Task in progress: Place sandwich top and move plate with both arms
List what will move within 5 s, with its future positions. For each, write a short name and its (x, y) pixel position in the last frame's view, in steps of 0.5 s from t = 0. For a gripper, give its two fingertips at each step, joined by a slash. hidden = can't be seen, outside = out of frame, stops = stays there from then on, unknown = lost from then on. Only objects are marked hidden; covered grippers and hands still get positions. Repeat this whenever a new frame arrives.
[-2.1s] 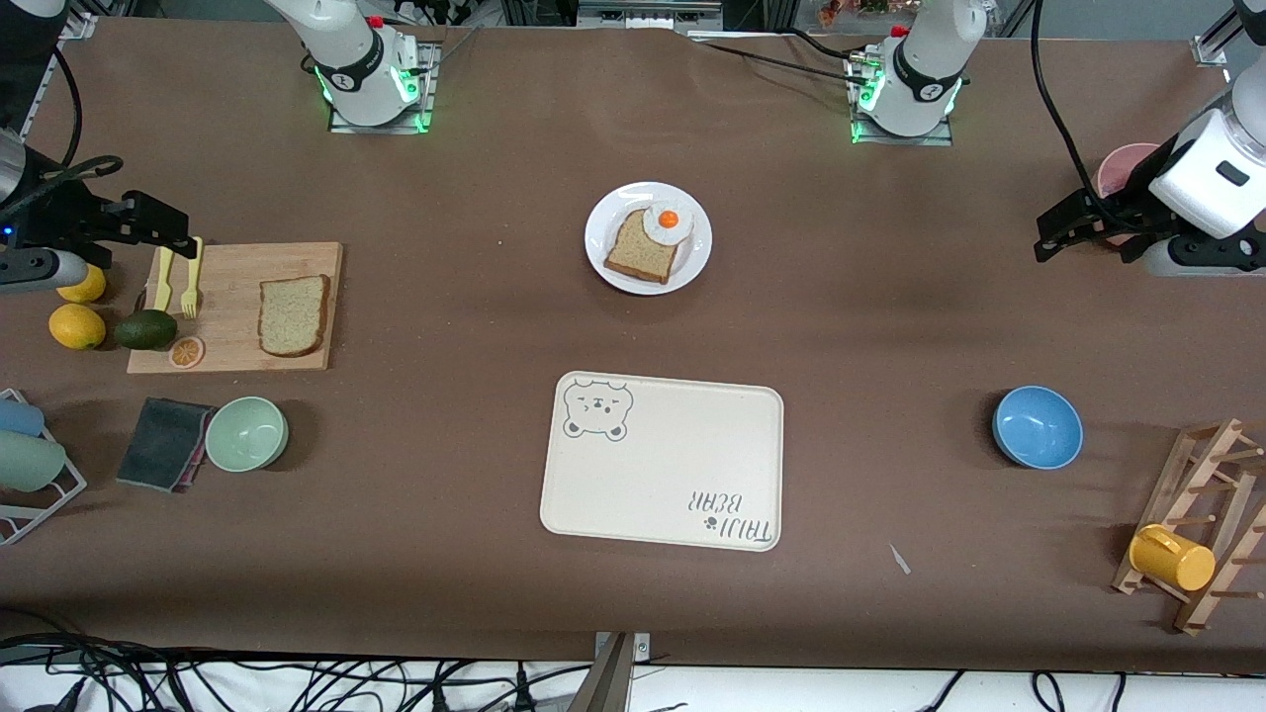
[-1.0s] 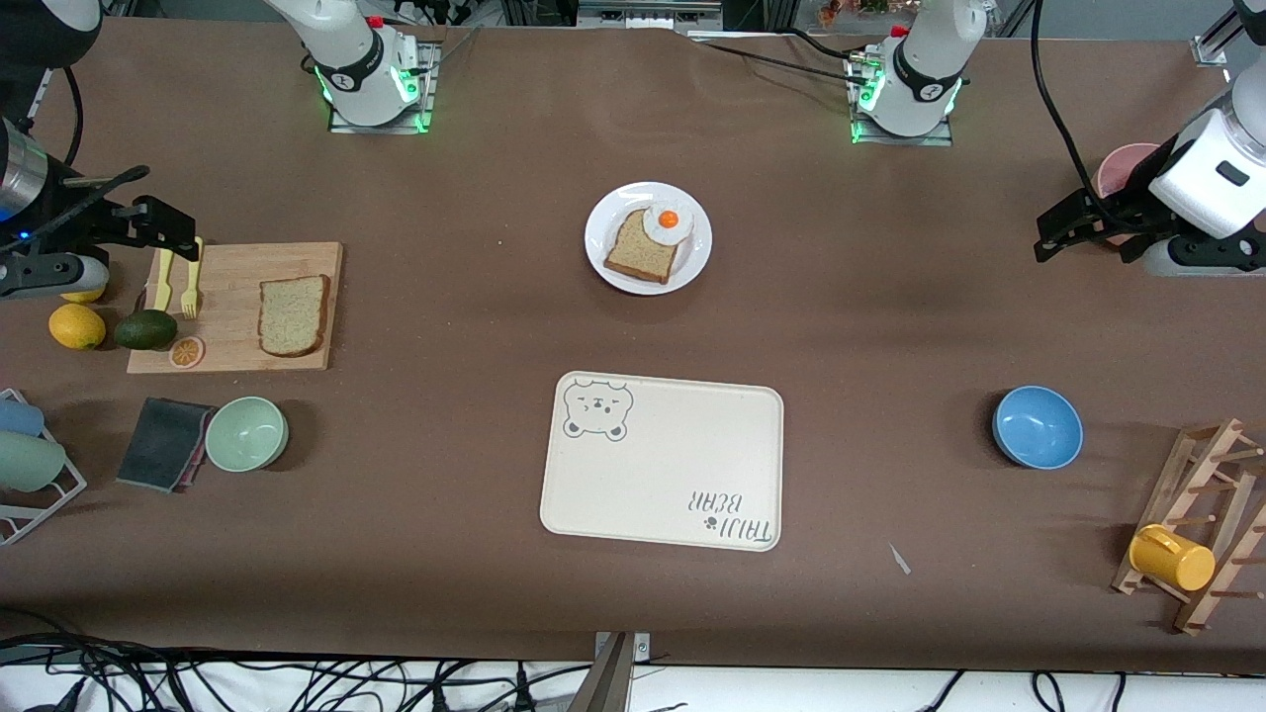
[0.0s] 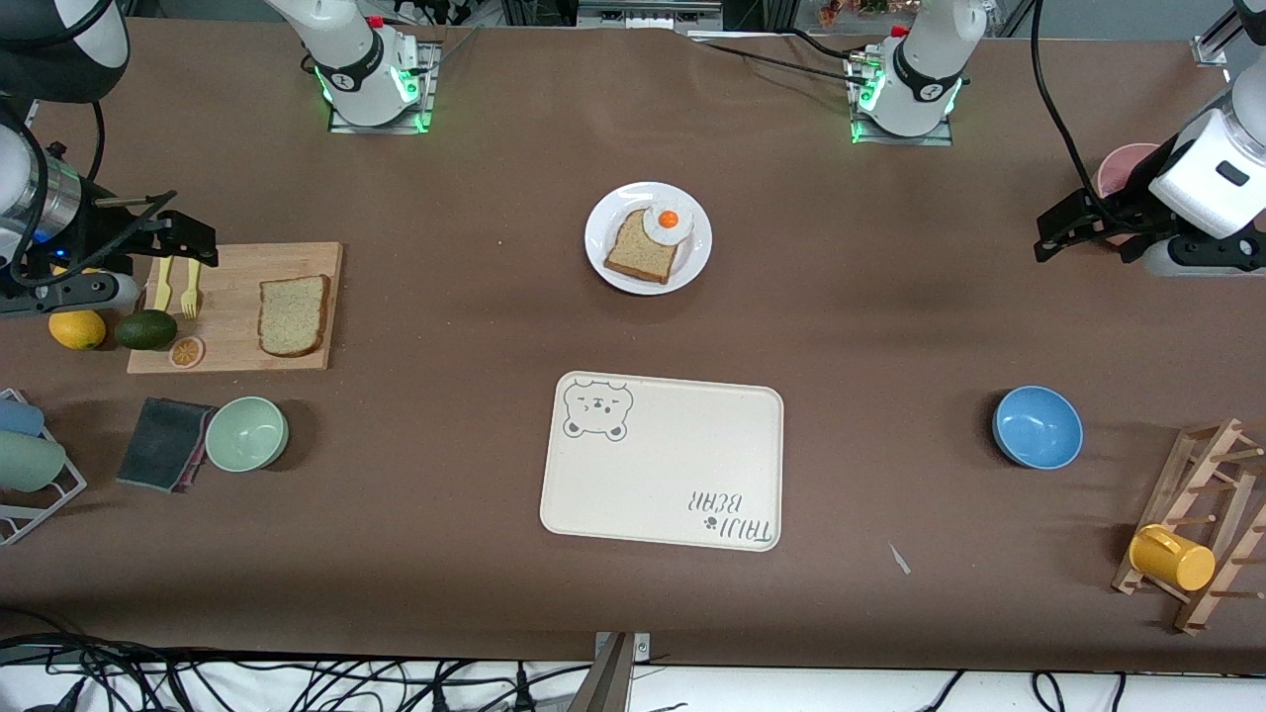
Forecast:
robot's right gripper: (135, 268)/(212, 259) (147, 277)/(222, 269) (153, 284)/(227, 276) (217, 318)/(281, 311) (273, 327)/(329, 323) (287, 332)/(333, 328) (303, 324)/(333, 322) (308, 319)/(333, 318) (315, 317)/(322, 317) (317, 318)/(320, 318) (324, 324)/(327, 324)

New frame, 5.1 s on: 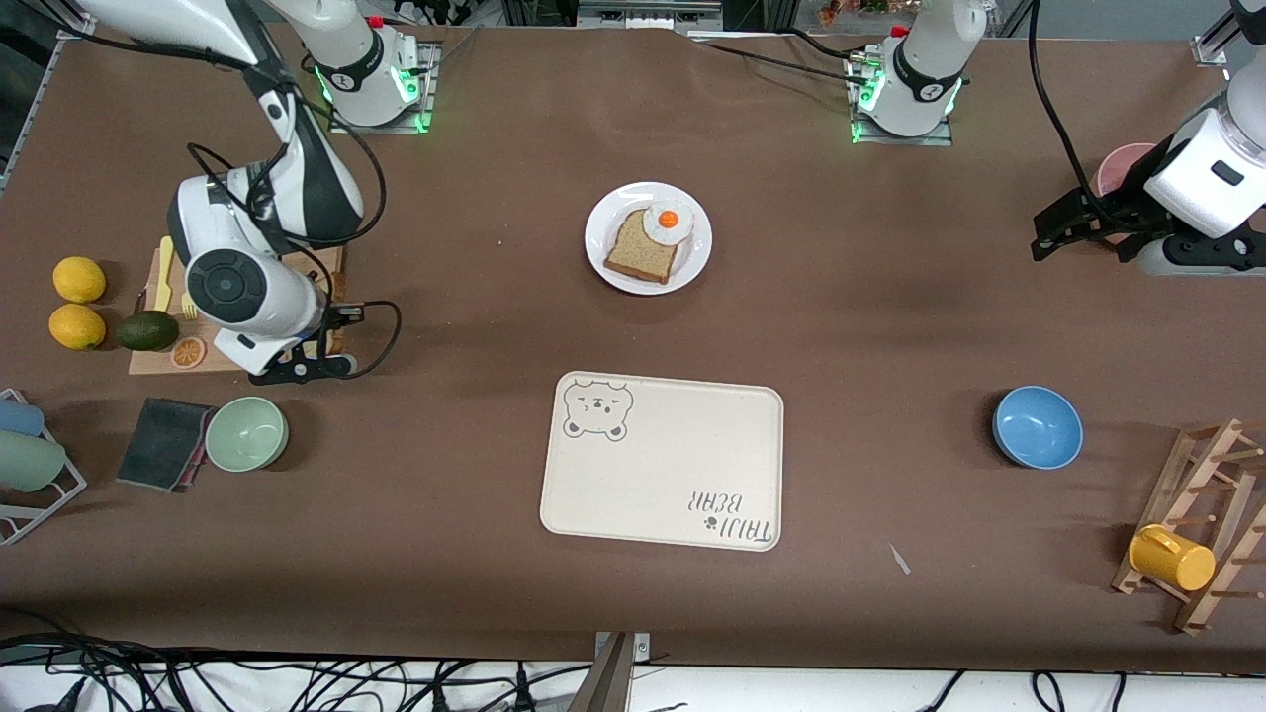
robot's left gripper: (1037, 252)/(1115, 253) (1037, 252)/(1115, 253) (1037, 252)/(1115, 253) (1037, 252)/(1115, 253) (1037, 252)/(1115, 253) (1037, 252)/(1115, 253) (1036, 252)/(1114, 253) (1036, 252)/(1114, 253) (1036, 252)/(1114, 253) (1036, 252)/(1114, 253) (990, 254)/(1063, 259)
robot's right gripper: (331, 321)/(335, 321) (447, 283)/(451, 283) (582, 229)/(586, 230) (638, 219)/(641, 220) (645, 234)/(648, 235) (631, 238)/(665, 249) (564, 253)/(622, 269) (408, 298)/(475, 306) (250, 282)/(325, 284) (157, 266)/(235, 271) (145, 269)/(224, 276)

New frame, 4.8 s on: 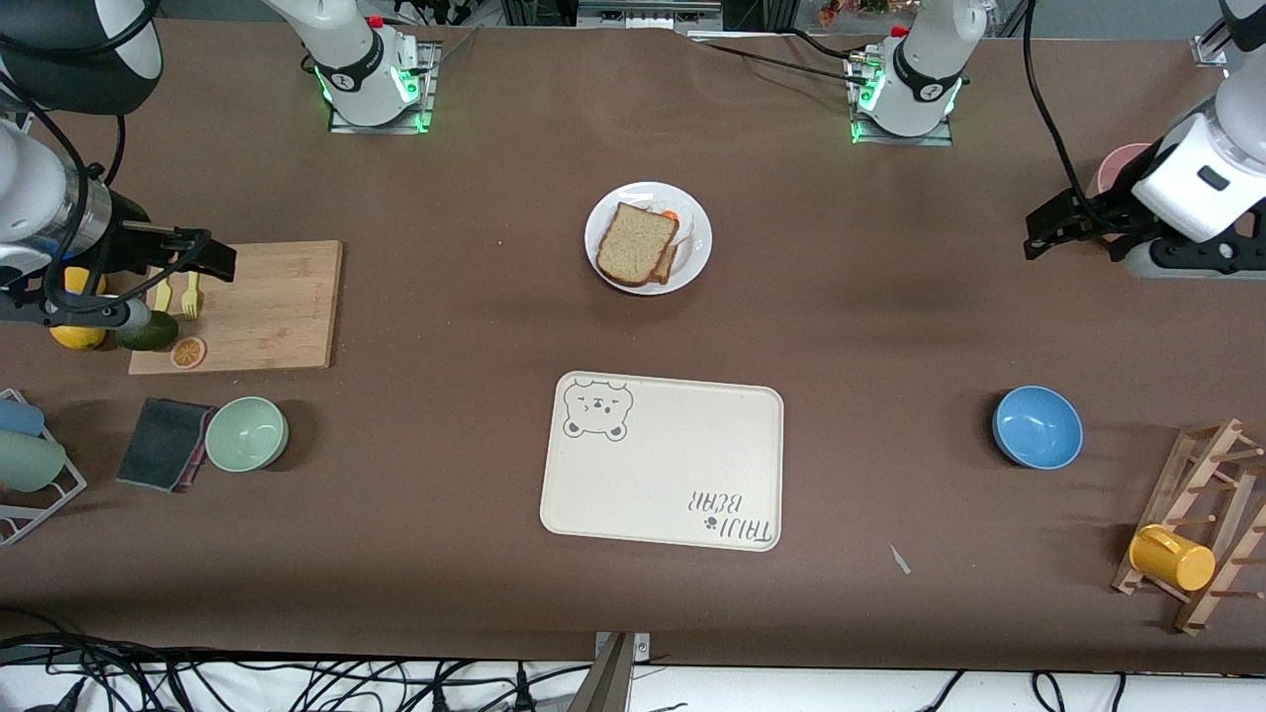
plain bread slice: (635, 243) (635, 243) (635, 243) (635, 243) (635, 243) (635, 243) (632, 242) (628, 242) (631, 260) (638, 293) (651, 363)
white round plate: (649, 237) (649, 237) (649, 237) (649, 237) (649, 237) (649, 237) (646, 236) (642, 235) (644, 251) (650, 282) (660, 347)
toasted bread slice: (643, 245) (643, 245) (643, 245) (643, 245) (643, 245) (643, 245) (640, 244) (636, 243) (639, 260) (647, 293) (660, 360)
fried egg: (669, 220) (669, 220) (669, 220) (669, 220) (669, 220) (669, 220) (666, 219) (661, 217) (661, 230) (666, 259) (674, 321)
robot's left gripper: (1028, 251)/(1105, 253) (915, 263)/(975, 272) (799, 269)/(847, 278) (763, 270)/(798, 288) (706, 259)/(735, 279) (702, 248)/(721, 270) (683, 249)/(695, 263) (683, 254)/(685, 256) (685, 258)/(686, 259) (699, 280)/(700, 281) (713, 355)/(714, 356)
robot's right gripper: (149, 267)/(228, 273) (139, 270)/(218, 278) (155, 286)/(228, 291) (140, 288)/(213, 291) (150, 295)/(223, 297) (151, 295)/(224, 297) (156, 295)/(229, 297) (158, 296)/(230, 297) stops

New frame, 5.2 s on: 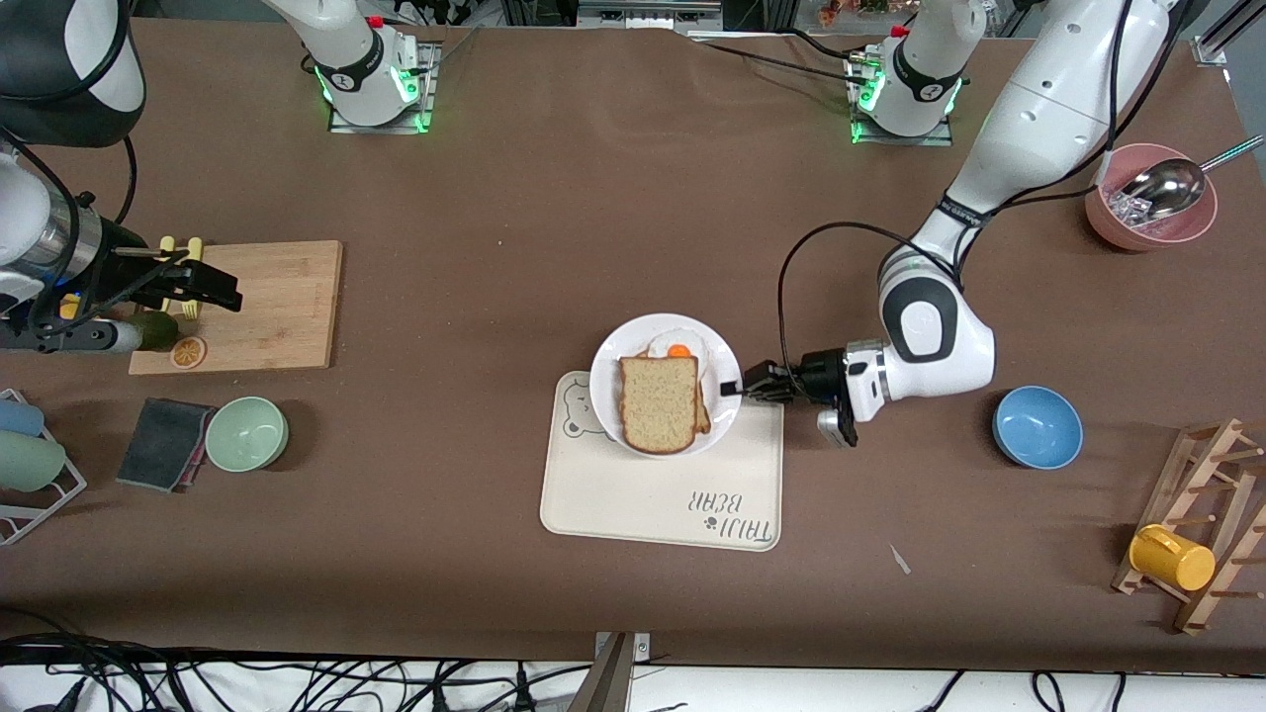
plain bread slice: (659, 403) (662, 454) (649, 442) stops
white round plate: (665, 384) (668, 433) (657, 422) stops
toasted bread slice: (667, 398) (670, 447) (657, 435) stops
fried egg: (678, 356) (680, 403) stops
robot's left gripper: (722, 390)/(722, 391) (725, 435)/(726, 435) (706, 427)/(707, 427) (708, 432)/(711, 434) (727, 442)/(742, 456) (756, 435)/(788, 451) (800, 405)/(849, 420) (889, 376)/(955, 391) (1010, 287)/(1089, 293) (1020, 254)/(1098, 258) (1019, 254)/(1098, 258)
robot's right gripper: (165, 301)/(236, 303) (165, 302)/(236, 303) (166, 302)/(236, 303) (167, 302)/(238, 303) (165, 304)/(237, 301) (160, 305)/(233, 302) (160, 305)/(232, 302) (159, 305)/(232, 302) (155, 305)/(228, 303) (138, 308)/(214, 303) (127, 308)/(203, 303)

